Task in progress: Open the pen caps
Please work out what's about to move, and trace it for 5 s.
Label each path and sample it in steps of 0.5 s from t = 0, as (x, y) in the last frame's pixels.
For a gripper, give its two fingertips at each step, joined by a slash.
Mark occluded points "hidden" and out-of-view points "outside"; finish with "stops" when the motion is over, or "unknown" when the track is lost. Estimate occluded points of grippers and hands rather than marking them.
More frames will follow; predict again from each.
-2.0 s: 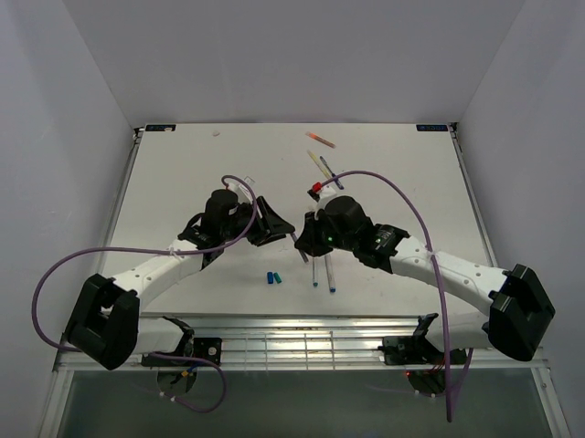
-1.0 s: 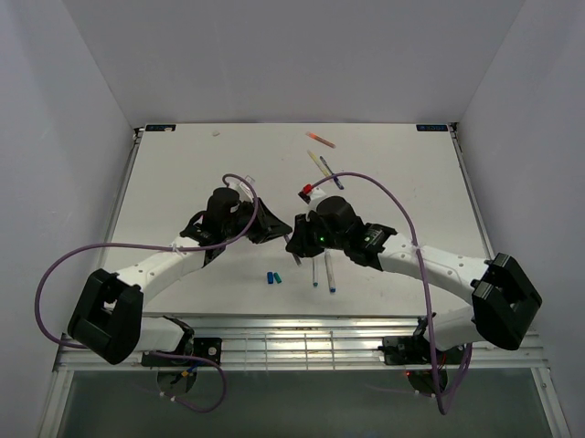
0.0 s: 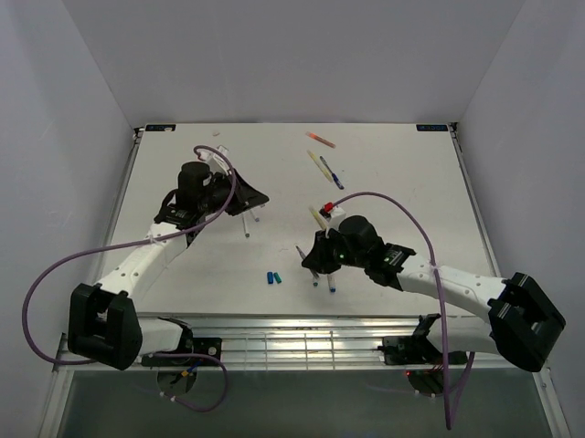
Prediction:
purple pen: (305, 261) (332, 256) (335, 261) (338, 266) (341, 271) stops
lilac pen cap: (262, 203) (252, 254) (257, 262) (261, 270) (266, 277) stops
yellow highlighter pen: (320, 222) (320, 222) (320, 222) (320, 222) (320, 222) (320, 222) (320, 220) (321, 218) (300, 235) (281, 247) (276, 249)
pale yellow pen cap: (314, 212) (314, 212) (314, 212) (314, 212) (314, 212) (314, 212) (314, 210) (315, 208) (294, 225) (275, 235) (270, 237)
robot's left gripper: (266, 199)/(267, 198) (255, 252)/(257, 251) (257, 279)/(258, 278) (263, 280)/(266, 278) (261, 280)/(269, 276) (257, 274)/(267, 270) (257, 267)/(267, 263) (259, 252)/(269, 247) (264, 233)/(275, 228) (266, 232)/(277, 226) (273, 228)/(274, 228)
robot's right gripper: (303, 262)/(304, 262) (328, 257)/(330, 256) (341, 268)/(343, 268) (338, 269)/(342, 269) (331, 261)/(342, 260) (318, 214)/(332, 211) (318, 222)/(323, 220) (320, 221)/(321, 221) (292, 238)/(292, 238) (280, 245)/(281, 245) (273, 247)/(274, 246)

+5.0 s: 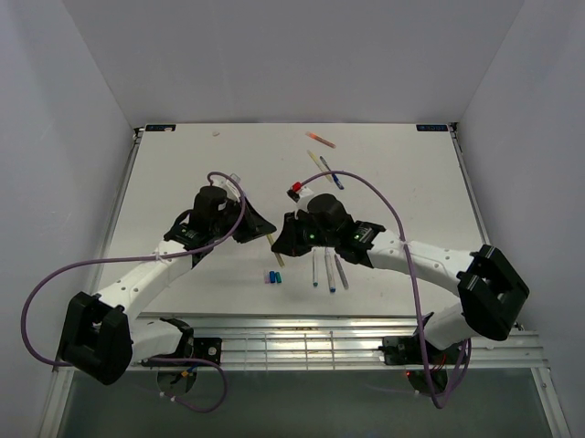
yellow highlighter pen: (275, 249) (272, 252) hidden (314, 250) (338, 256) (351, 263) (351, 267) stops
pale yellow pen cap: (270, 237) (265, 240) hidden (251, 235) (248, 265) (251, 273) (267, 265) (275, 260) stops
robot's left gripper: (273, 229)/(274, 228) (270, 232)/(271, 231) (275, 228)/(276, 227) (261, 214)/(262, 213) (250, 264)/(251, 263) (253, 272)/(255, 271) (255, 277)/(260, 273) (255, 274)/(261, 270) (252, 262)/(262, 255) (246, 218)/(258, 209) (249, 208)/(259, 202)
robot's right gripper: (273, 247)/(274, 247) (268, 250)/(269, 250) (279, 244)/(280, 243) (305, 256)/(305, 256) (337, 255)/(338, 255) (350, 263)/(351, 263) (350, 266)/(350, 266) (348, 267)/(349, 267) (343, 266)/(352, 265) (338, 260)/(355, 258) (339, 259)/(355, 257)

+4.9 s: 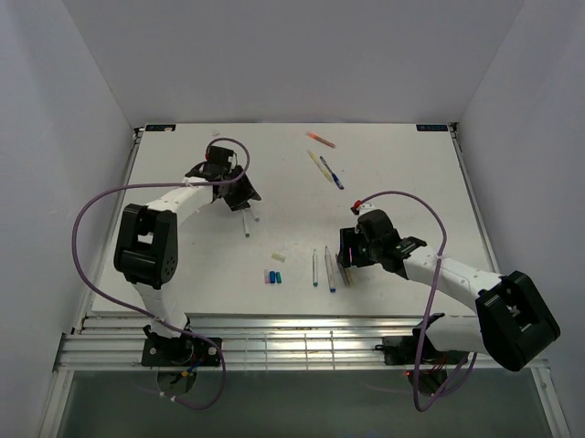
white marker with light blue ends: (250, 206) (251, 205) (255, 202) (262, 200) (270, 201) (279, 202) (293, 223) (300, 232) (302, 235) (304, 243) (300, 250)
light blue pen cap: hidden hidden hidden hidden hidden (279, 183) (294, 204) (303, 213) (302, 216) (301, 224) (296, 231)
robot's left gripper: (250, 205)/(259, 198) (247, 211)/(257, 205) (253, 207)/(261, 203) (260, 204)/(264, 202) (267, 203)/(268, 203) (279, 206)/(279, 206) (295, 233)/(295, 233) (299, 238)/(300, 238) (300, 239)/(301, 239) (291, 233)/(301, 232) (297, 231)/(302, 231)
robot's right gripper: (338, 259)/(355, 256) (339, 259)/(355, 256) (338, 258)/(354, 255) (339, 259)/(355, 256) (337, 257)/(353, 255) (321, 248)/(336, 248) (309, 235)/(318, 236) (300, 228)/(306, 228) (295, 230)/(296, 230) (298, 242)/(299, 241) (293, 248)/(294, 248)

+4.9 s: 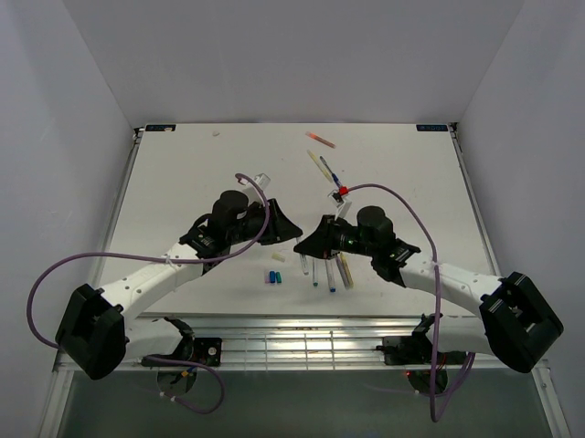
white marker with light blue ends: (302, 250) (296, 249) (295, 246) (300, 248) (315, 262) (346, 263) (362, 267) (358, 271) stops
light blue pen cap: (297, 232) (292, 231) (289, 228) (281, 221) (259, 209) (251, 247) (249, 273) (255, 272) (260, 269) stops
robot's left gripper: (296, 232)/(302, 232) (300, 230)/(302, 230) (292, 223)/(295, 222) (289, 219)/(291, 218) (260, 206)/(262, 204) (249, 241)/(252, 239) (249, 273)/(252, 271) (253, 271)/(256, 270) (247, 274)/(256, 269) (243, 219)/(256, 212) (230, 204)/(240, 200)
robot's right gripper: (294, 248)/(295, 247) (291, 247)/(292, 247) (292, 241)/(294, 240) (289, 239)/(291, 239) (310, 260)/(312, 259) (351, 253)/(353, 253) (356, 266)/(359, 266) (351, 266)/(355, 266) (348, 265)/(356, 265) (345, 263)/(356, 262) (342, 262)/(355, 260)

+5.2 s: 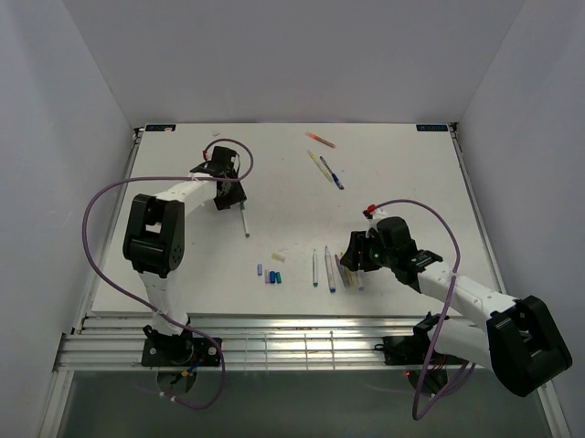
white marker with green ends: (245, 220) (245, 220) (243, 220) (245, 226) (266, 239) (287, 248) (298, 253) (301, 254) (300, 256) (316, 259) (354, 260)
green pen cap: (242, 206) (242, 206) (240, 206) (243, 212) (266, 222) (286, 230) (296, 234) (297, 236) (297, 236) (291, 219) (266, 246)
robot's left gripper: (229, 206)/(241, 202) (232, 208)/(244, 203) (238, 206)/(241, 206) (240, 214)/(242, 214) (274, 212)/(275, 212) (293, 228)/(294, 227) (296, 228)/(297, 228) (297, 231)/(302, 229) (302, 233)/(302, 233) (298, 192)/(298, 192) (266, 236)/(267, 236)
robot's right gripper: (341, 260)/(354, 258) (340, 259)/(352, 257) (340, 260)/(353, 258) (342, 261)/(360, 260) (324, 251)/(340, 248) (283, 261)/(296, 255) (285, 253)/(287, 252) (286, 255)/(287, 254) (286, 255)/(288, 255) (302, 262)/(305, 261) (350, 249)/(352, 248)

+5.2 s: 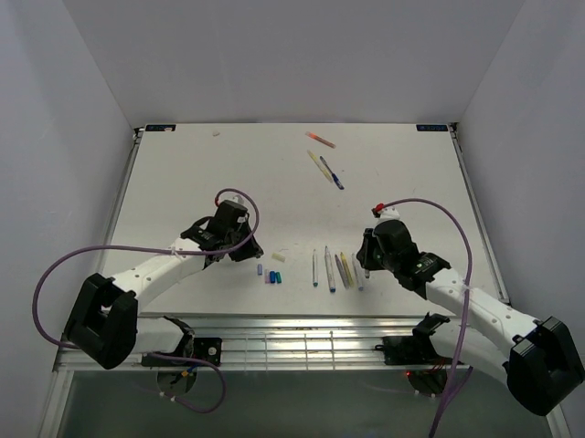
white marker with green ends: (367, 260) (372, 267) (366, 272) stops
green pen cap: (258, 255) (250, 272) (254, 270) stops
dark blue ballpoint pen: (332, 172) (332, 172) (332, 172) (332, 172) (332, 172) (332, 172) (332, 172) (334, 173) (337, 183) (332, 211) (317, 240)
robot's left gripper: (260, 252)/(260, 252) (251, 271)/(251, 271) (254, 267)/(255, 267) (251, 270)/(255, 268) (250, 270)/(258, 267) (250, 267)/(258, 263) (250, 266)/(258, 263) (249, 264)/(257, 261) (252, 257)/(260, 254) (265, 248)/(277, 244) (283, 243)/(293, 238)
robot's right gripper: (358, 255)/(361, 255) (365, 264)/(368, 264) (360, 268)/(368, 268) (351, 250)/(366, 250) (335, 197)/(351, 194) (335, 177)/(345, 175) (335, 181)/(342, 179) (340, 182)/(342, 182) (344, 196)/(346, 195) (333, 238)/(335, 238) (321, 255)/(323, 255)

